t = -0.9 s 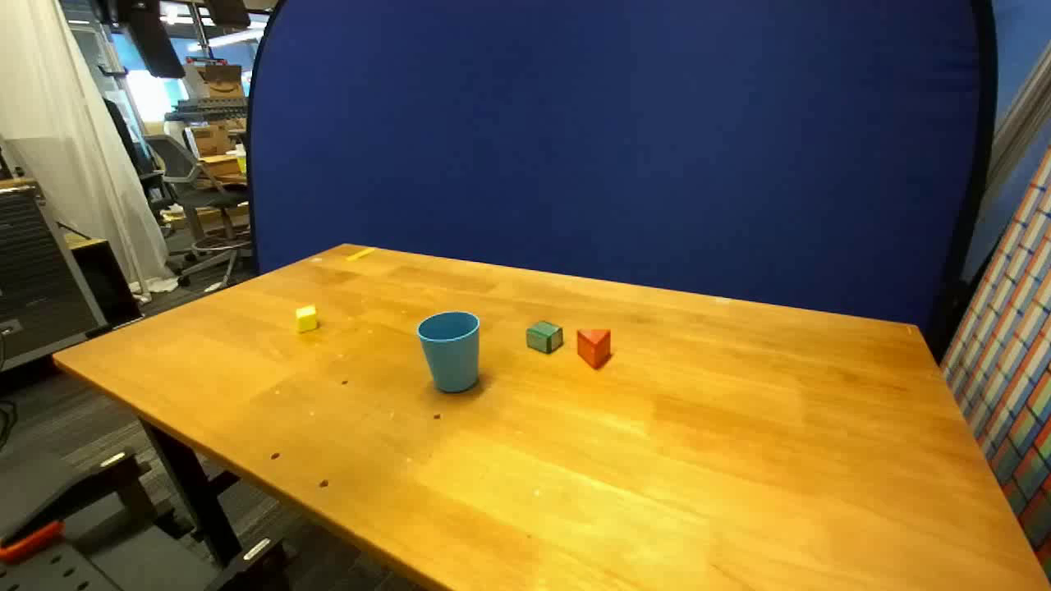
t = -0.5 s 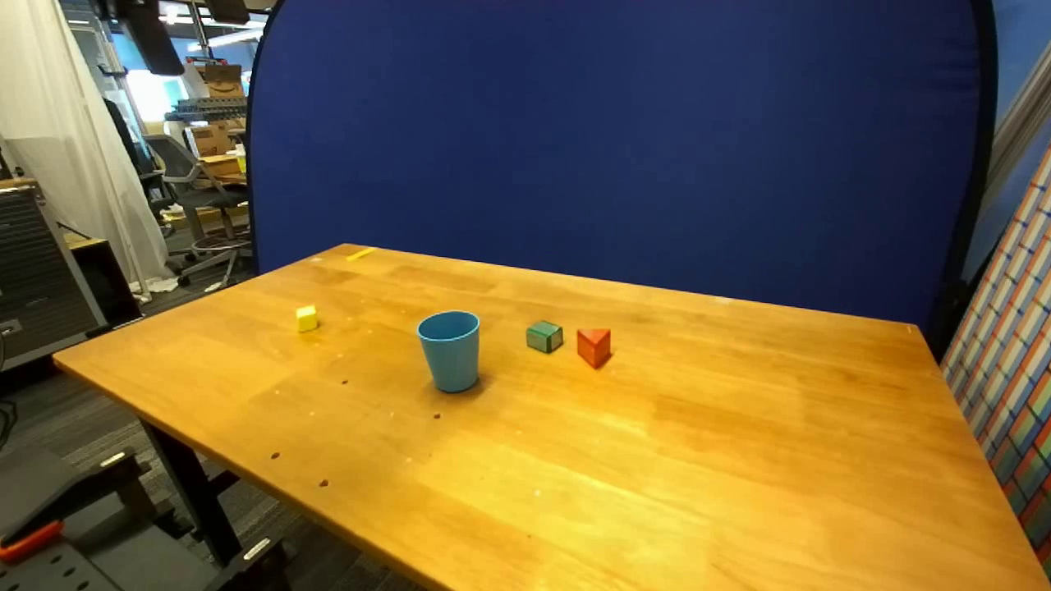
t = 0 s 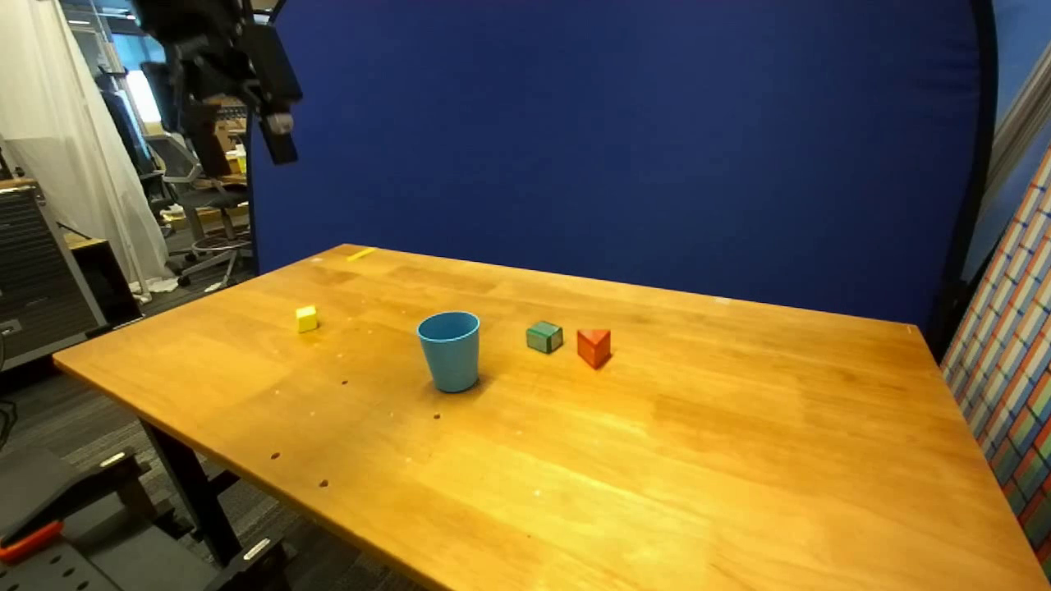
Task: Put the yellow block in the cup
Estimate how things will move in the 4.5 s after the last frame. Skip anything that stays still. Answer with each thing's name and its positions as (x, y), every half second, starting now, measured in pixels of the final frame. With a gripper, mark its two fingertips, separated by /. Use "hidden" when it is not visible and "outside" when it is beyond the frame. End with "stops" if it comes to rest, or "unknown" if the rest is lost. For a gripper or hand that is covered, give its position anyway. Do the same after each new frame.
yellow block: (307, 318) (307, 318) (307, 318) (310, 313) (310, 312) (342, 298) (374, 285) (405, 273) (424, 286) (442, 298)
gripper: (287, 161)/(224, 175) (318, 286)/(259, 281) (344, 321)/(291, 315) (348, 332)/(298, 324) (338, 325)/(289, 317) (324, 326)/(290, 321) (331, 322)/(311, 319) (423, 285)/(404, 285) (452, 296)/(433, 294) (457, 305)/(440, 301)

